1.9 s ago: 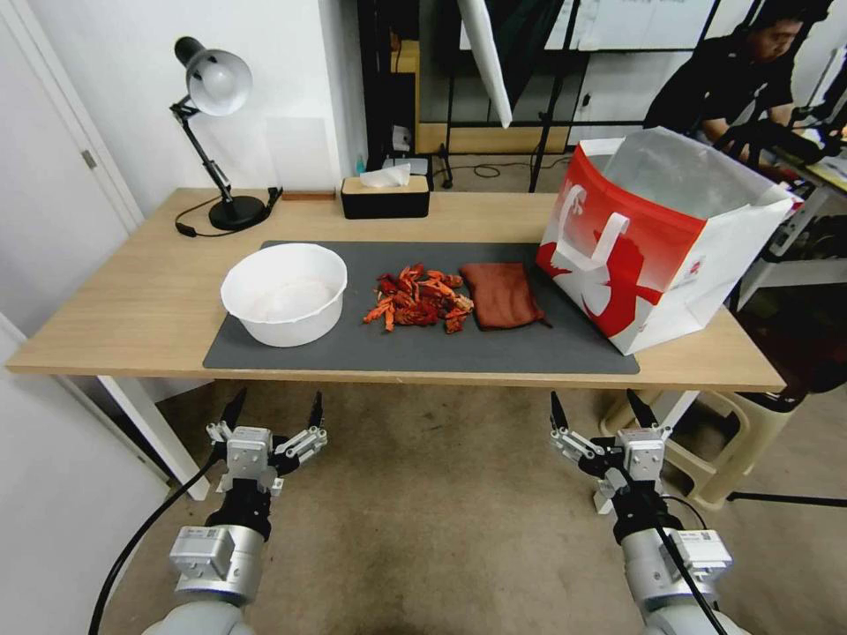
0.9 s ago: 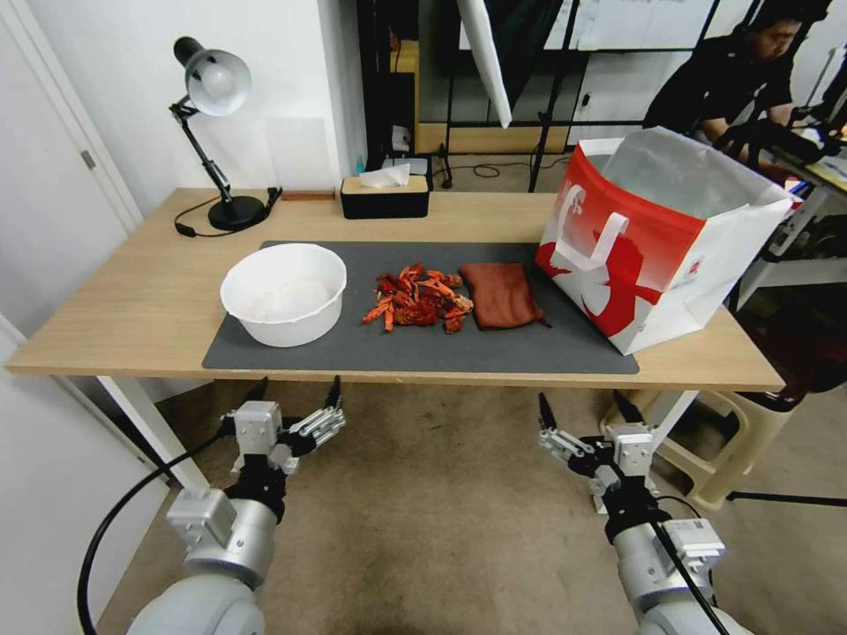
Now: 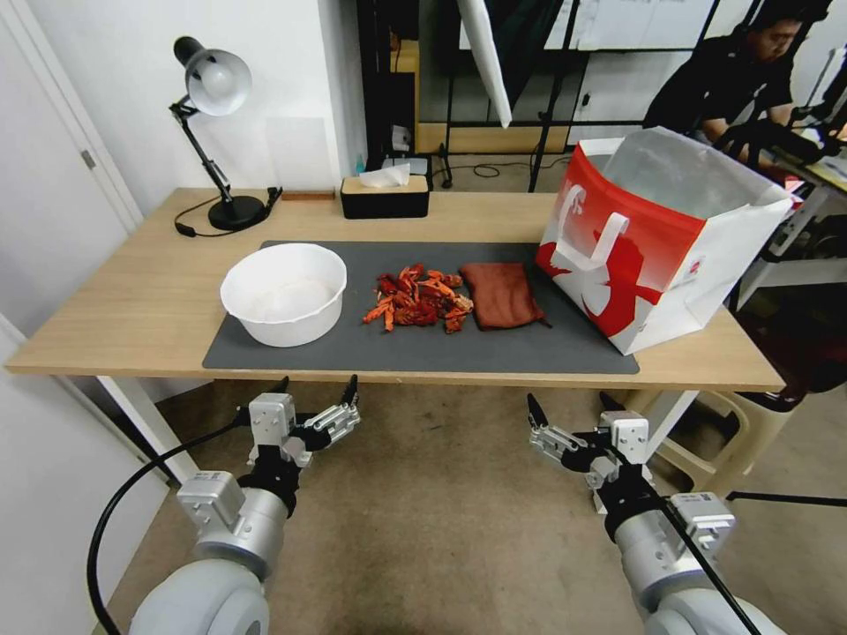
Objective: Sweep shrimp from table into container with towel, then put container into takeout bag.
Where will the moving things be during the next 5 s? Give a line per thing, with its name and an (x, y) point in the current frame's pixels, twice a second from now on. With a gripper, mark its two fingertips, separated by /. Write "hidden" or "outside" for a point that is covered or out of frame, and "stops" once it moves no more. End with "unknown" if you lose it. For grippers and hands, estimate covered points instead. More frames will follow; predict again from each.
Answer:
white plastic container: (285, 294) (285, 294) (285, 294) (285, 294) (285, 294) (285, 294) (285, 294) (283, 291) (278, 284) (272, 279) (270, 288)
robot's left gripper: (287, 381)/(352, 378) (276, 335)/(336, 333) (260, 297)/(316, 302) (250, 244)/(302, 268) (272, 271)/(293, 325) (256, 288)/(267, 345) (268, 286)/(270, 344) (286, 298)/(277, 347) (285, 321)/(281, 340) (278, 334)/(278, 334) (268, 349)/(268, 349)
robot's right gripper: (602, 394)/(532, 396) (599, 396)/(530, 397) (590, 399)/(523, 401) (586, 403)/(520, 406) (579, 405)/(514, 408) (563, 405)/(499, 411) (542, 407)/(479, 413) (546, 413)/(483, 419) (544, 414)/(482, 421) stops

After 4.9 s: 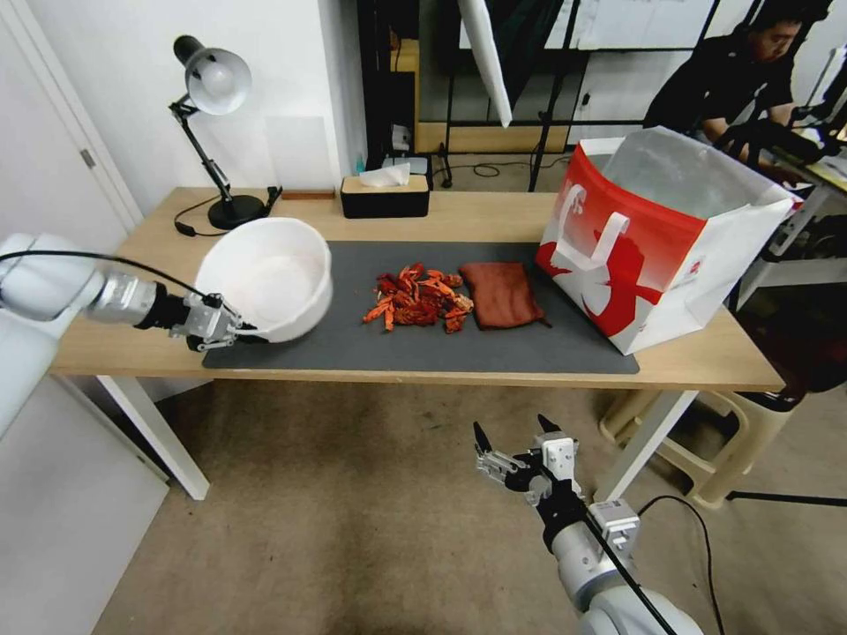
white plastic container: (263, 279) (299, 321) (308, 374) (317, 427) (334, 452) (361, 434) (378, 425) (387, 420) (393, 417) (389, 419) (386, 421)
robot's left gripper: (265, 342)/(265, 342) (278, 377)/(278, 377) (289, 481)/(289, 481) (277, 529)/(276, 529) (296, 504)/(296, 504) (334, 484)/(334, 484) (357, 464)/(357, 464) (363, 457)/(363, 457) (360, 460)/(360, 460) (357, 463)/(356, 463) (353, 465)/(353, 465)
robot's right gripper: (539, 416)/(477, 424) (538, 419)/(476, 426) (540, 419)/(478, 426) (548, 413)/(484, 420) (555, 404)/(489, 411) (557, 402)/(494, 405) (576, 350)/(514, 351) (585, 318)/(528, 319) (578, 286)/(524, 287) (558, 282)/(507, 283) (545, 281)/(495, 284)

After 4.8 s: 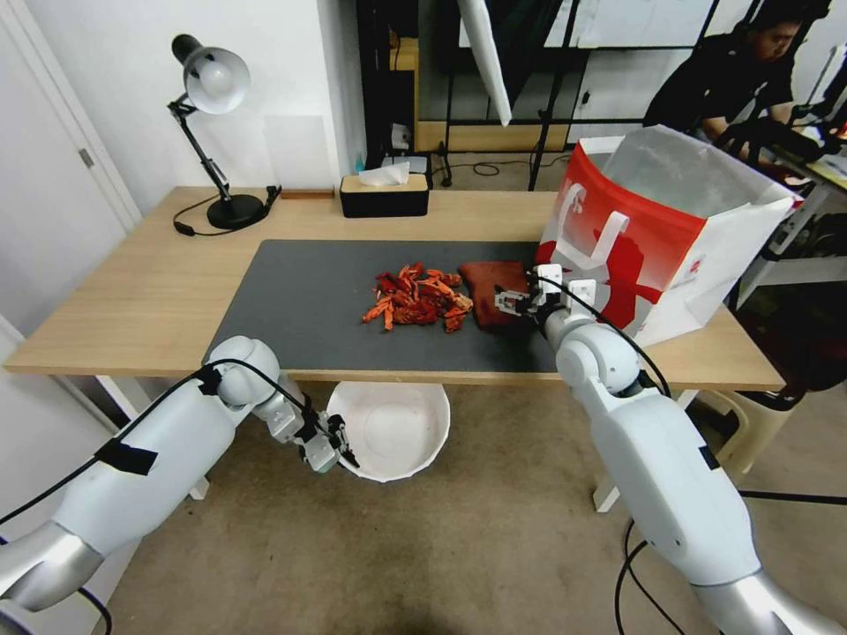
brown towel: (502, 295) (502, 295) (501, 294) (499, 294) (498, 289) (500, 255) (490, 234) (471, 228) (461, 253) (453, 267) (448, 275)
robot's right gripper: (546, 282)/(497, 284) (535, 290)/(492, 291) (522, 297)/(505, 298) (516, 302)/(515, 302) (512, 281)/(511, 281) (511, 236)/(510, 236) (504, 218)/(503, 218) (491, 216)/(490, 217) (476, 233)/(475, 234) (465, 271)/(465, 271) (459, 281)/(458, 282)

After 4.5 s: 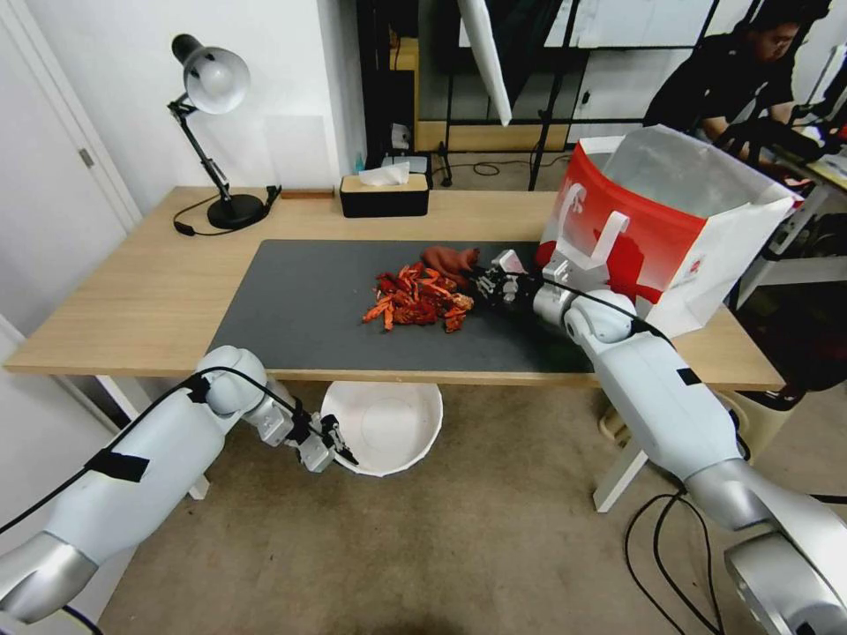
brown towel: (453, 267) (448, 275) (444, 284) (437, 293) (431, 302) (426, 311) (425, 319) (422, 325) (417, 333) (412, 343) (409, 350)
pile of red shrimp: (418, 299) (414, 306) (410, 312) (404, 321) (395, 329) (389, 337) (386, 345) (381, 362) (377, 375) (375, 381) (373, 388)
robot's right gripper: (465, 271)/(465, 271) (459, 281)/(458, 282) (455, 292)/(454, 293) (450, 302)/(449, 302) (442, 312)/(441, 313) (436, 325)/(436, 326) (437, 332)/(436, 333) (435, 338)/(434, 339) (429, 344)/(428, 345) (425, 356)/(424, 357) (425, 361)/(424, 362)

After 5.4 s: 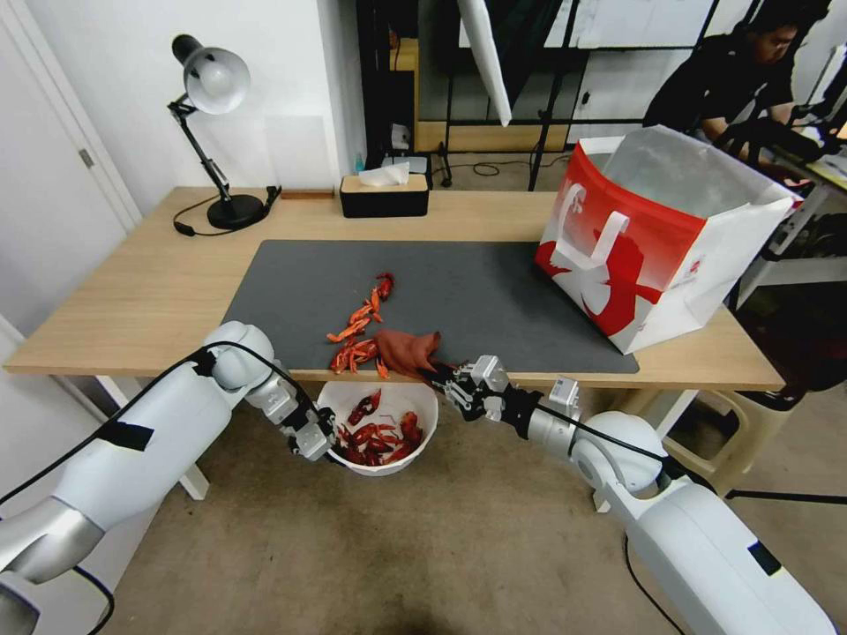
white plastic container: (376, 417) (370, 416) (365, 415) (362, 414) (362, 414) (361, 414) (361, 414) (360, 415) (355, 417) (348, 419) (347, 419)
brown towel: (409, 356) (411, 366) (413, 377) (414, 387) (413, 397) (412, 407) (414, 405) (421, 349) (430, 281) (431, 234) (412, 251)
pile of red shrimp: (371, 393) (367, 393) (364, 393) (362, 394) (361, 396) (360, 399) (362, 400) (361, 402) (357, 403) stops
robot's left gripper: (343, 461)/(343, 461) (338, 460)/(338, 460) (331, 458)/(331, 458) (331, 459)/(330, 459) (330, 459)/(330, 459) (329, 458)/(329, 458) (332, 457)/(332, 458) (328, 460)/(328, 460) (323, 463)/(323, 463) (317, 464)/(317, 465) (315, 465)/(315, 466)
robot's right gripper: (425, 367)/(424, 368) (427, 373)/(426, 374) (428, 379)/(427, 380) (424, 390)/(423, 391) (427, 396)/(426, 397) (429, 406)/(428, 407) (434, 405)/(433, 406) (442, 337)/(441, 338) (457, 236)/(456, 236) (443, 221)/(442, 222) (420, 241)/(419, 241)

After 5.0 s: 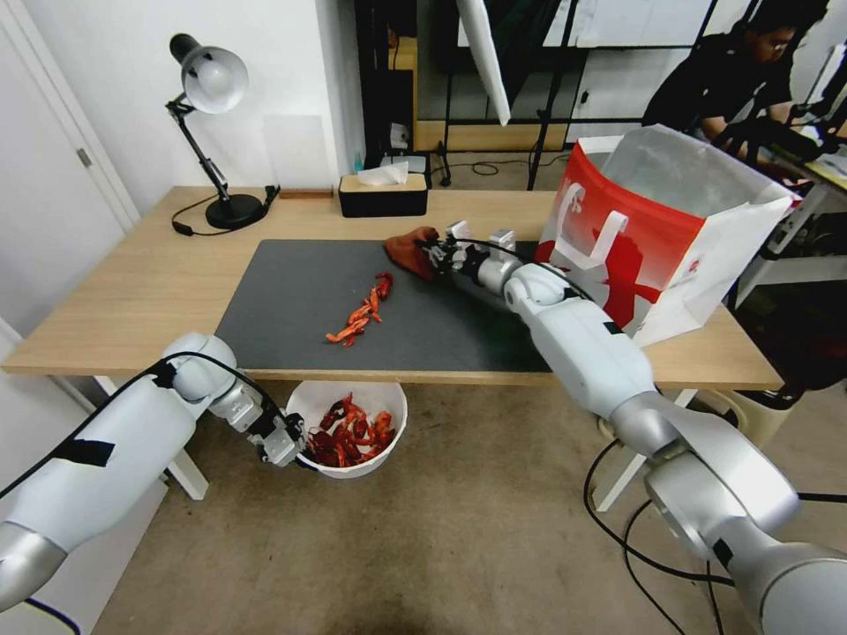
white plastic container: (347, 419) (341, 421) (339, 419) (335, 415) (332, 413) stops
brown towel: (412, 251) (392, 255) (375, 266) (361, 279) (356, 287) (344, 298) (343, 309) (340, 325) (334, 342) (324, 358) (316, 368)
pile of red shrimp: (351, 405) (348, 406) (345, 406) (341, 405) (340, 405) (339, 406) (337, 408) (335, 410) (333, 418) stops
robot's left gripper: (315, 465)/(315, 466) (311, 467)/(311, 467) (309, 465)/(308, 466) (305, 462)/(305, 462) (305, 459)/(304, 459) stops
robot's right gripper: (420, 241)/(419, 241) (396, 254)/(395, 255) (384, 275)/(384, 275) (375, 292)/(375, 293) (367, 300)/(367, 301) (359, 312)/(358, 313) (360, 324)/(359, 325) (358, 343)/(357, 344) (352, 359)/(352, 360) (347, 369)/(347, 371) (345, 367)/(345, 368)

